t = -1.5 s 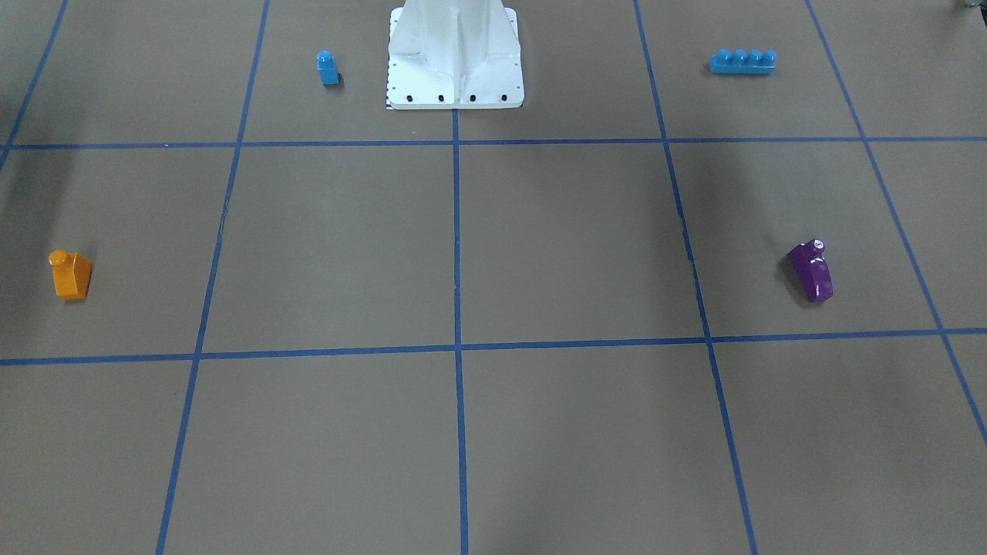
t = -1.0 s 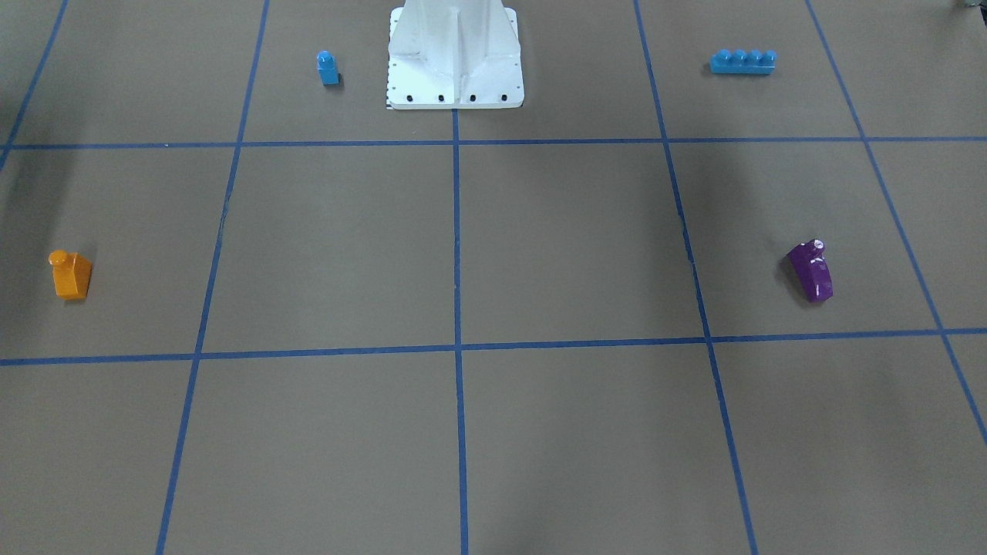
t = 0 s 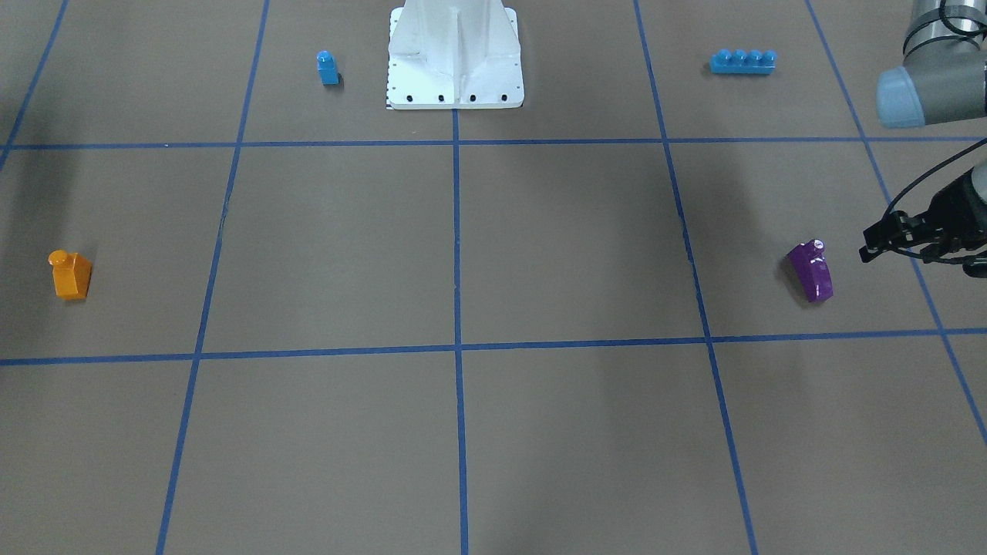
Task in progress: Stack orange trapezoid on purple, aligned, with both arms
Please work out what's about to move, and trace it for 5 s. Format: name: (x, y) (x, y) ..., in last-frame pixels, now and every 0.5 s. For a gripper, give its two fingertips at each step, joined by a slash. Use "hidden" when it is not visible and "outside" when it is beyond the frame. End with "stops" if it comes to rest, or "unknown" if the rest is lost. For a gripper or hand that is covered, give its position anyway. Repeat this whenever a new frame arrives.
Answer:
purple trapezoid block: (811, 271) (811, 271) (811, 271) (810, 271) (778, 276) (707, 289) (636, 302) (563, 312) (490, 316) (472, 311) (454, 306)
robot's left gripper: (922, 261)/(865, 258) (862, 257)/(812, 262) (832, 262)/(786, 267) (820, 263)/(791, 266) (797, 257)/(779, 257) (763, 267)/(743, 262) (682, 291)/(660, 282) (565, 308)/(545, 298) (507, 304)/(490, 292) (481, 300)/(465, 289) (472, 298)/(456, 286)

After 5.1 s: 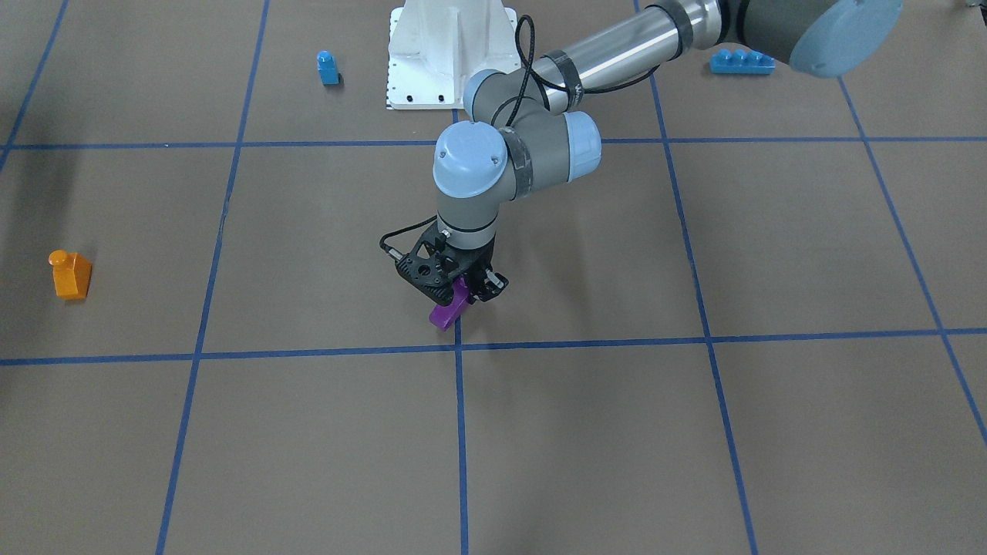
robot's left gripper: (470, 298)/(455, 286) (467, 302)/(451, 290) (473, 310)/(441, 286) (468, 309)/(421, 281) (505, 300)/(444, 275) (557, 290)/(490, 268) (569, 288)/(502, 267) stops
robot's right gripper: outside outside outside outside outside (11, 233)/outside (65, 246)/(5, 251) (87, 267)/(28, 271) (94, 273)/(38, 278) (88, 273)/(46, 276) (79, 274)/(55, 275)

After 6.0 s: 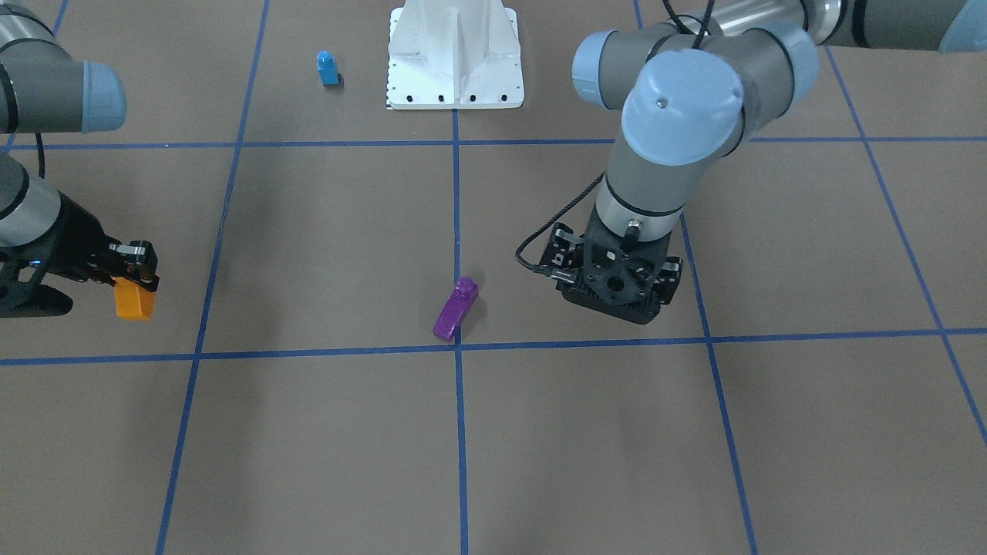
orange trapezoid block: (134, 296) (292, 289) (438, 282) (460, 281) stops
robot's left gripper: (624, 304)/(558, 282) (812, 328)/(743, 302) (955, 322)/(883, 293) (967, 318)/(896, 290) stops
robot's right gripper: (146, 288)/(123, 289) (329, 285)/(306, 282) (456, 281)/(436, 272) (481, 286)/(464, 273) (481, 287)/(465, 273) (479, 287)/(463, 274) stops

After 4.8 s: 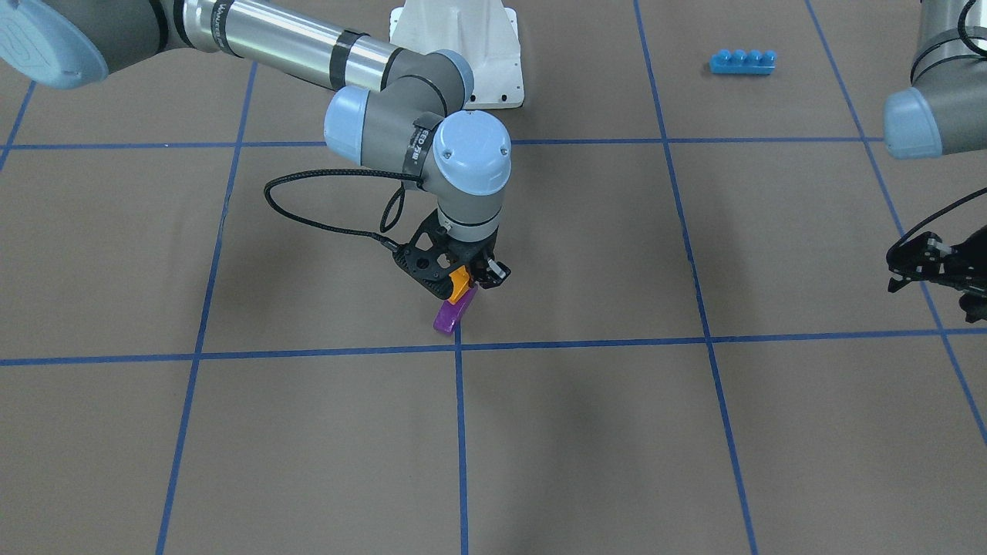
robot's left gripper: (964, 317)/(893, 288) (964, 317)/(893, 288) (964, 317)/(893, 288) (964, 317)/(892, 288) (964, 317)/(893, 288) (972, 314)/(900, 285) outside/(965, 267) outside outside outside outside
robot's right gripper: (473, 288)/(458, 276) (476, 292)/(460, 280) (473, 292)/(457, 280) (473, 293)/(454, 279) (493, 298)/(448, 265) (484, 267)/(429, 237) (333, 261)/(262, 247) (79, 285)/outside outside outside outside

